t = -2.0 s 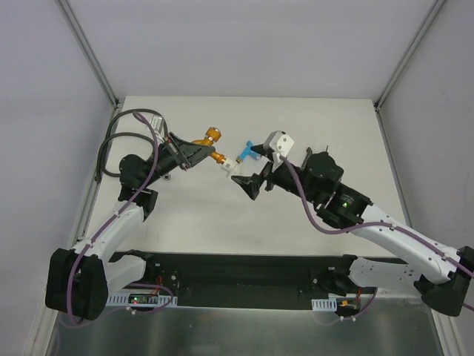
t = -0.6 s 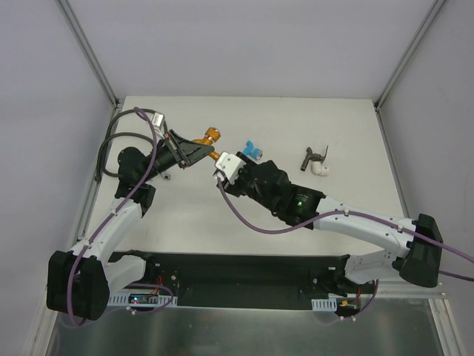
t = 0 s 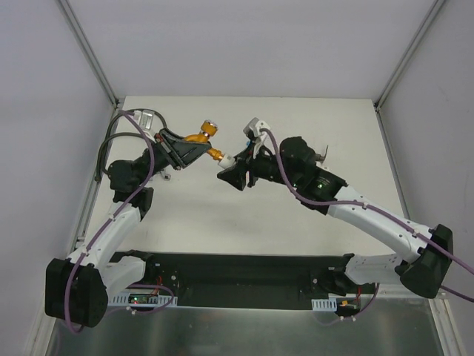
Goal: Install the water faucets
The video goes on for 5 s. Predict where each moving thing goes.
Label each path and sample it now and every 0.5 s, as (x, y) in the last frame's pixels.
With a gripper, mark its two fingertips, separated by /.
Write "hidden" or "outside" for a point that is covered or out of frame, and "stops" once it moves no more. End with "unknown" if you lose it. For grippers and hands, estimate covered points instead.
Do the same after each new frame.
white elbow pipe fitting: (230, 163) (228, 162) (230, 167) (232, 169) (232, 169) (230, 163) (230, 156) (226, 152) (229, 161) stops
robot's right gripper: (218, 173)/(226, 162) (219, 170)/(223, 165) (220, 163)/(229, 154) (227, 175)/(243, 151) (217, 181)/(232, 157) (221, 168)/(229, 158) (219, 161)/(224, 156) (213, 154)/(216, 154) (222, 154)/(235, 148) (221, 180)/(240, 153) (217, 175)/(232, 150)

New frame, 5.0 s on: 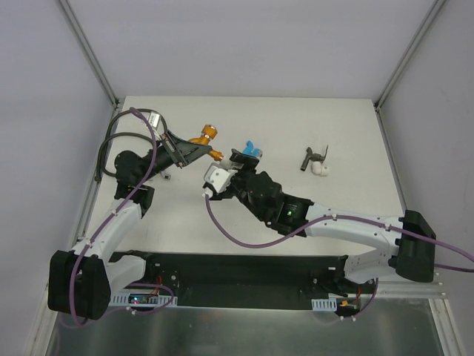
orange faucet: (206, 142) (205, 142) (204, 139) (198, 135) (201, 138) (202, 139) (204, 139) (204, 141) (204, 141) (197, 133) (196, 134)
white elbow pipe fitting: (231, 162) (229, 163) (230, 161) (224, 158) (227, 159) (228, 161) (227, 162) (225, 164) (225, 165) (217, 162) (218, 165)
robot's left gripper: (210, 146)/(211, 146) (210, 146)/(210, 146) (209, 143)/(209, 144) (206, 141)/(205, 142) (206, 142)/(206, 143) (207, 142)/(207, 143) (208, 143)/(208, 143) (208, 144)/(208, 144) (209, 144)/(208, 145) (203, 138)/(203, 139) (203, 139)/(202, 140)
robot's right gripper: (217, 173)/(231, 150) (220, 165)/(228, 152) (219, 167)/(227, 154) (212, 164)/(215, 158) (214, 166)/(218, 154) (222, 177)/(237, 151) (214, 178)/(228, 154) (217, 169)/(223, 159) (216, 171)/(221, 164) (208, 161)/(208, 161) (209, 157)/(210, 160)

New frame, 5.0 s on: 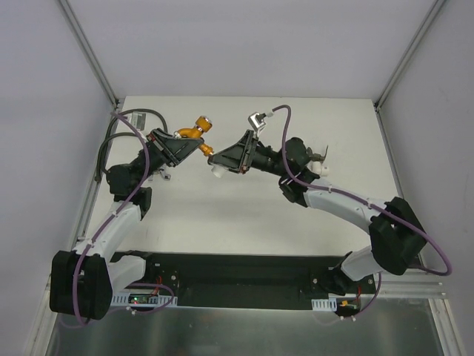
white elbow pipe fitting: (218, 165) (216, 169) (217, 164) (217, 158) (219, 157) (222, 157) (220, 153) (221, 158) (222, 160) stops
robot's right gripper: (208, 158)/(209, 160) (221, 159)/(234, 150) (210, 185)/(229, 157) (205, 177)/(217, 156) (214, 166)/(223, 155) (215, 170)/(223, 160) (212, 162)/(215, 161) (215, 160)/(223, 154) (221, 173)/(237, 149) (211, 177)/(226, 151) (213, 160)/(220, 151)

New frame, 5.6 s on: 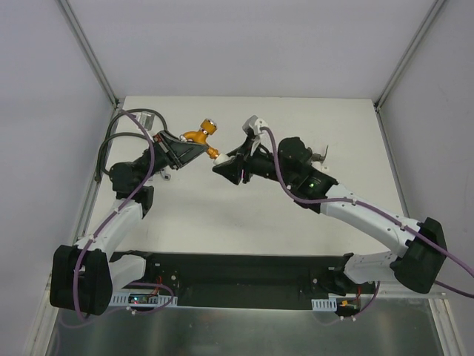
orange faucet: (201, 138) (195, 134) (192, 130) (197, 135) (199, 137) (199, 137) (199, 137) (201, 138) (196, 133) stops
white elbow pipe fitting: (224, 162) (220, 157) (218, 152) (224, 159) (224, 161) hidden hidden (222, 163) (219, 158) (221, 158) (222, 160)
robot's left gripper: (206, 144)/(206, 144) (204, 142)/(203, 143) (199, 137)/(199, 138) (203, 141)/(203, 143) (205, 143)/(205, 144) (206, 144)/(206, 144) (205, 143)/(205, 143) (207, 145)/(207, 146) (204, 142)/(203, 143) stops
robot's right gripper: (213, 167)/(219, 159) (211, 160)/(212, 159) (208, 153)/(207, 154) (227, 145)/(232, 138) (212, 181)/(229, 151) (210, 173)/(222, 149) (212, 161)/(219, 149) (212, 171)/(217, 157) (207, 167)/(207, 160) (210, 159)/(212, 150) (212, 170)/(228, 144)

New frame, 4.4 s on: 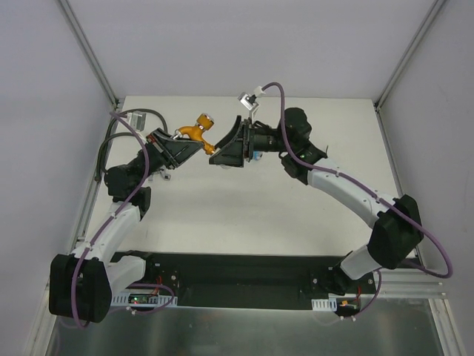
orange faucet: (196, 133) (198, 135) (198, 136) (199, 136) (196, 135) (195, 133) (199, 128) (203, 134) (207, 143) (211, 151) (212, 151)
white elbow pipe fitting: (221, 158) (222, 160) hidden hidden hidden (216, 157) (204, 162) hidden hidden hidden hidden
robot's right gripper: (209, 160)/(210, 152) (215, 167)/(229, 142) (207, 171)/(224, 145) (211, 158)/(219, 148) (206, 162)/(213, 151) (202, 163)/(205, 154) (192, 161)/(192, 160) (199, 161)/(201, 158) (217, 166)/(223, 159) (220, 180)/(226, 171) (221, 180)/(226, 170)

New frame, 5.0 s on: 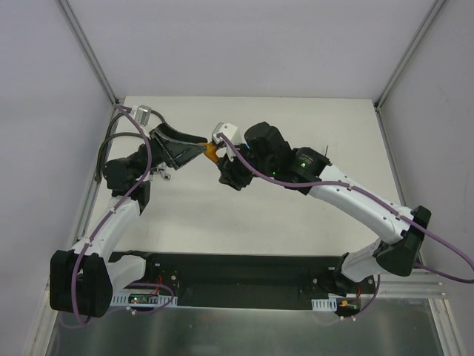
orange faucet: (212, 151) (211, 150) (209, 145) (208, 146) (207, 146) (206, 147) (207, 149) (211, 157) (215, 165) (225, 180) (231, 192)
white elbow pipe fitting: hidden hidden (230, 173) (230, 170) (229, 169) hidden hidden hidden (244, 182) (250, 193) (249, 206)
robot's left gripper: (207, 139)/(205, 147) (209, 145)/(209, 147) (207, 143)/(206, 144) (205, 142)/(205, 143) (205, 143)/(205, 143) (204, 142)/(204, 142) (204, 142)/(205, 142) (201, 140)/(201, 140) (203, 138)/(201, 142) (197, 138)/(200, 137) (192, 140)/(198, 137)
robot's right gripper: (220, 179)/(226, 169) (219, 179)/(225, 169) (216, 177)/(219, 171) (222, 184)/(235, 159) (215, 182)/(228, 155) (220, 163)/(228, 151) (216, 168)/(223, 153) (210, 161)/(213, 154) (215, 171)/(218, 163) (239, 195)/(245, 190) (234, 204)/(240, 201)

